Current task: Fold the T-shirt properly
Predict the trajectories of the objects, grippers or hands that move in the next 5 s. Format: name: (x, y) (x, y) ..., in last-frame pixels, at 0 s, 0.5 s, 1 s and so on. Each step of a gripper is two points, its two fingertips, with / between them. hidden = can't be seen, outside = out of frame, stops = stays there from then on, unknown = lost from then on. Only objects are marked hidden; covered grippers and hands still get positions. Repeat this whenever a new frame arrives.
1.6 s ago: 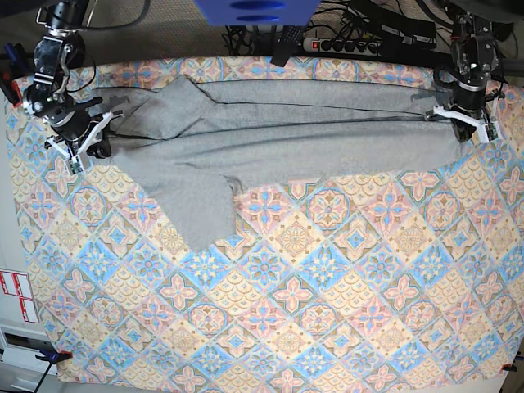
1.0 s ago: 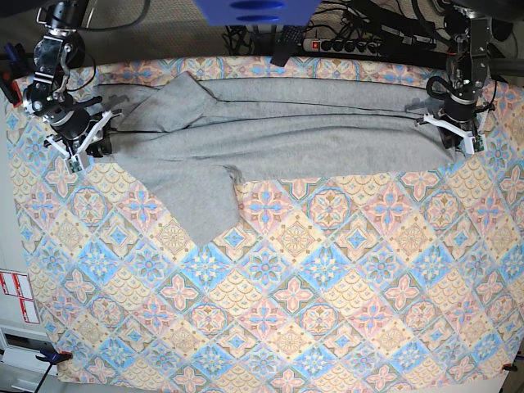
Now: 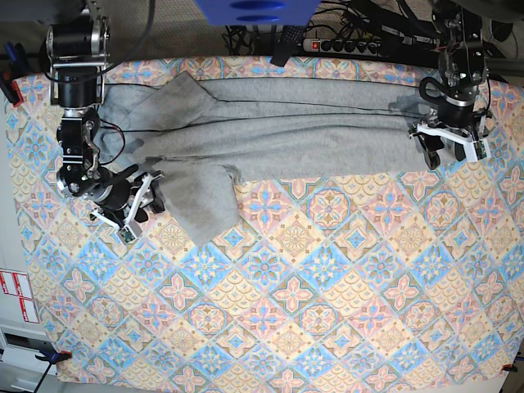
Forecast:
grey T-shirt: (260, 139) (260, 139) (261, 139) (261, 136) (263, 133) (267, 127) stops
robot's left gripper: (450, 159)/(425, 165) (451, 161)/(426, 168) (451, 161)/(426, 168) (451, 161)/(426, 168) (451, 161)/(426, 168) (451, 161)/(426, 168) (451, 161)/(426, 167) (469, 143)/(444, 146) (463, 132)/(438, 133) (445, 126)/(420, 126) (418, 125)/(407, 124)
robot's right gripper: (160, 197)/(147, 205) (165, 194)/(147, 203) (177, 187)/(166, 193) (185, 180)/(185, 181) (172, 154)/(171, 155) (179, 111)/(178, 112) (182, 102)/(176, 108) (197, 127)/(186, 137) (209, 136)/(198, 146) stops

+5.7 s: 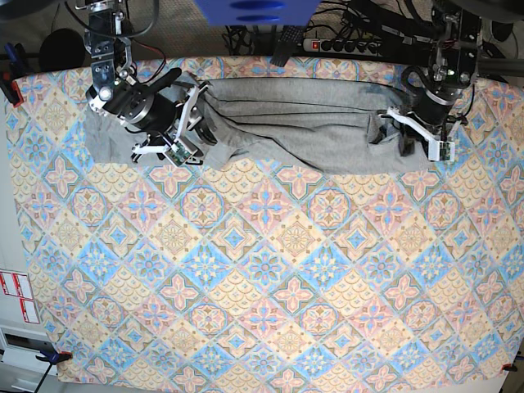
grey T-shirt: (259, 124) (245, 125) (231, 126) (223, 125) (223, 124) (223, 124) (223, 129) stops
robot's left gripper: (401, 149)/(398, 149) (331, 144)/(328, 143) (274, 137)/(271, 136) (261, 139)/(251, 134) (299, 134)/(288, 127) (327, 125)/(318, 119) (290, 144)/(280, 140) (359, 152)/(349, 150) (358, 138)/(348, 136) (357, 137)/(334, 131) (344, 145)/(320, 138)
robot's right gripper: (207, 135)/(197, 145) (160, 149)/(148, 157) (131, 155)/(119, 162) (131, 157)/(118, 164) (132, 157)/(119, 164) (132, 156)/(120, 164) (140, 155)/(128, 162) (140, 155)/(128, 162) (146, 153)/(134, 161) stops

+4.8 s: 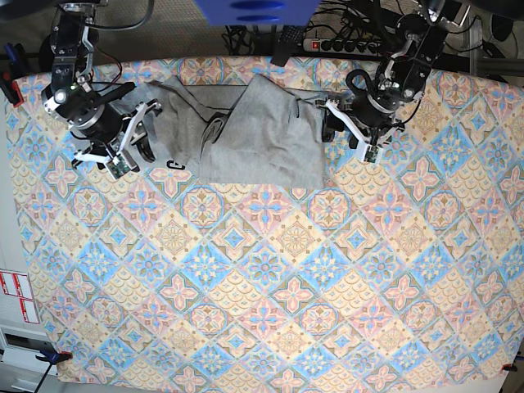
grey T-shirt: (223, 133) (223, 133) (222, 132) (221, 132) (248, 140) (271, 144) (282, 143) stops
robot's left gripper: (346, 141)/(322, 135) (338, 144)/(314, 138) (332, 141)/(309, 137) (313, 136)/(301, 133) (358, 150)/(354, 150) (391, 149)/(386, 148) stops
robot's right gripper: (148, 152)/(137, 160) (149, 152)/(137, 160) (149, 153)/(137, 161) (149, 153)/(137, 161) (148, 151)/(136, 159) (147, 147)/(128, 160) (179, 141)/(154, 156) (182, 145)/(158, 156) (162, 145)/(138, 151) (178, 138)/(156, 143) (199, 129)/(189, 131)

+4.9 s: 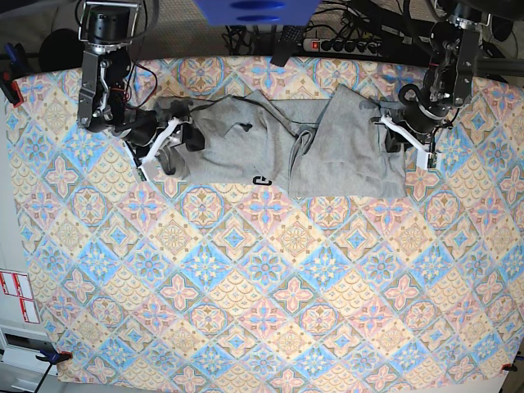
grey T-shirt: (283, 143) (282, 142) (259, 155) (281, 156) (297, 155) (311, 152) (319, 149) (319, 149) (318, 146) stops
robot's left gripper: (389, 147)/(385, 147) (381, 146)/(376, 146) (340, 143)/(335, 142) (340, 144)/(335, 143) (343, 144)/(332, 142) (360, 141)/(334, 137) (413, 125)/(388, 126) (413, 125)/(388, 126) (404, 115)/(377, 111) (368, 97)/(367, 96) (334, 109)/(333, 109)
robot's right gripper: (202, 130)/(184, 135) (186, 130)/(184, 130) (168, 155)/(165, 156) (223, 178)/(220, 180) (269, 175)/(267, 177) (300, 162)/(298, 166) (309, 145)/(307, 148) (336, 135)/(330, 151) (327, 178)/(317, 193) (312, 167)/(308, 174) (302, 188)/(298, 196)

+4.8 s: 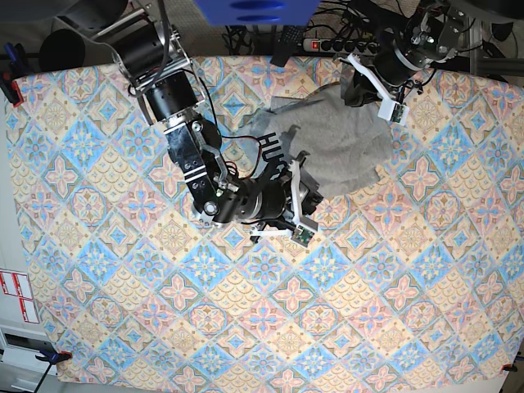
grey T-shirt: (319, 142) (318, 144) (314, 156) (308, 167) (294, 168) (280, 170) (282, 171) (284, 172) (240, 187) (184, 205) (139, 216)
robot's left gripper: (344, 99)/(343, 99) (319, 110)/(318, 110) (330, 119)/(330, 119) (345, 161)/(344, 161) (325, 195)/(324, 194) (349, 219)/(348, 219) (417, 173)/(416, 173) (409, 165)/(409, 165) (410, 166)/(409, 166) (409, 166)/(408, 166) (403, 166)/(402, 166)
robot's right gripper: (308, 185)/(303, 192) (297, 193)/(294, 201) (278, 186)/(275, 193) (244, 165)/(240, 172) (212, 150)/(207, 157) (226, 171)/(222, 176) (305, 169)/(304, 171) (314, 149)/(313, 151) (261, 171)/(260, 172) (201, 194)/(200, 195) (162, 211)/(161, 212)

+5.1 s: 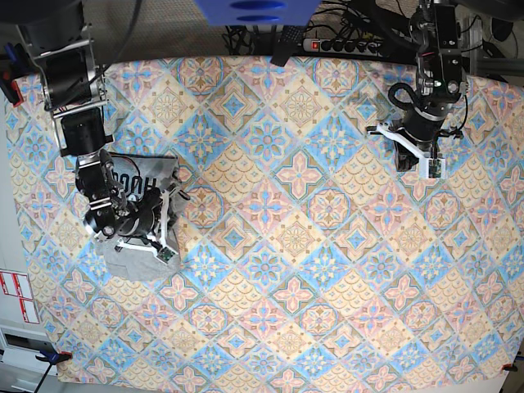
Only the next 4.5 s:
robot's left gripper: (398, 165)/(397, 165) (400, 165)/(399, 165) (400, 165)/(399, 165) (394, 165)/(393, 165) (393, 138)/(392, 138) (408, 81)/(407, 81) (404, 28)/(403, 28) (372, 12)/(371, 12) outside (337, 8)/(336, 8)
robot's right gripper: (164, 217)/(163, 218) (157, 209)/(156, 210) (148, 188)/(146, 189) (171, 180)/(169, 181) (135, 142)/(134, 143) (111, 83)/(110, 84) (115, 31)/(114, 31) (135, 5)/(134, 5) outside outside

